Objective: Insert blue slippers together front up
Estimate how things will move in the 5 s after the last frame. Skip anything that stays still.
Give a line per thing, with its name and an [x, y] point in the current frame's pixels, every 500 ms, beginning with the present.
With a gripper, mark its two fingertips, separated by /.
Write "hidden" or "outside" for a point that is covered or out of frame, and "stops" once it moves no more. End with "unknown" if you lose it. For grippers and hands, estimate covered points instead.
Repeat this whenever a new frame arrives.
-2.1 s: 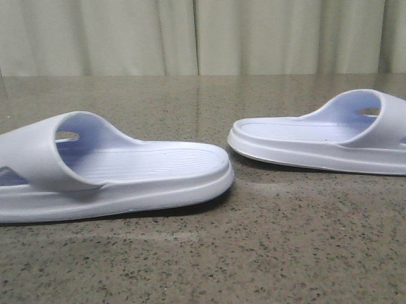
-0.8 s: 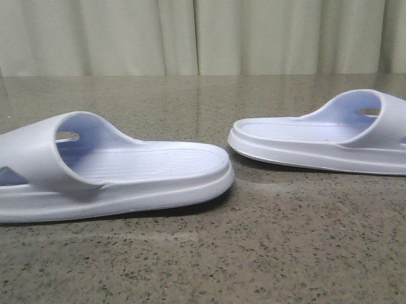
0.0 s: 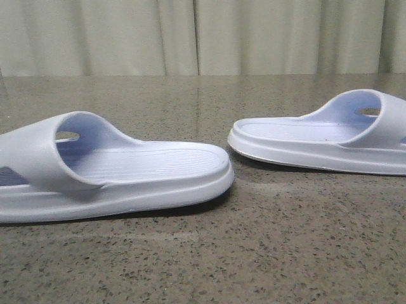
pale blue slipper: [105, 174] [105, 170] [104, 157] [105, 124] [107, 74] stops
pale blue slipper: [331, 137] [331, 137] [331, 137] [331, 137] [331, 137] [331, 137] [331, 137] [331, 137] [331, 137] [332, 127] [333, 112]

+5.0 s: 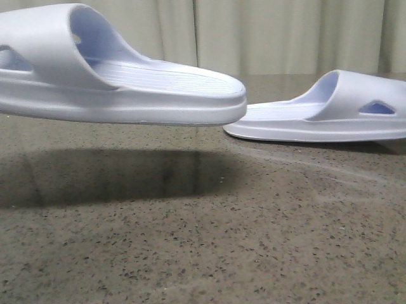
pale blue slipper: [106, 77] [106, 69] [115, 54] [128, 43] [133, 27] [140, 19] [154, 38] [175, 31] [197, 6] [200, 12] [187, 19]
pale blue slipper: [333, 112] [309, 30] hidden hidden hidden hidden [235, 10] hidden hidden hidden hidden

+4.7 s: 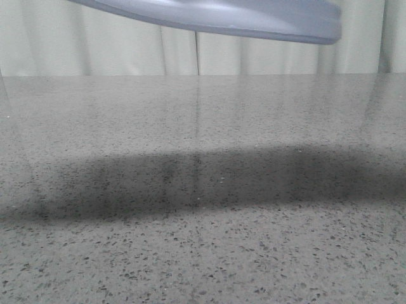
pale blue slipper: [200, 13] [178, 24] [163, 22] [152, 27] [124, 64] [136, 112] [140, 132] [140, 142] [141, 149] stops
pale blue slipper: hidden hidden hidden [222, 1] [250, 32] [257, 81] [257, 103] [253, 105] stops
left gripper: outside outside outside outside outside [43, 98]/[30, 122] [45, 100]/[33, 123] [40, 95]/[16, 158] [37, 91]/[4, 184] outside outside

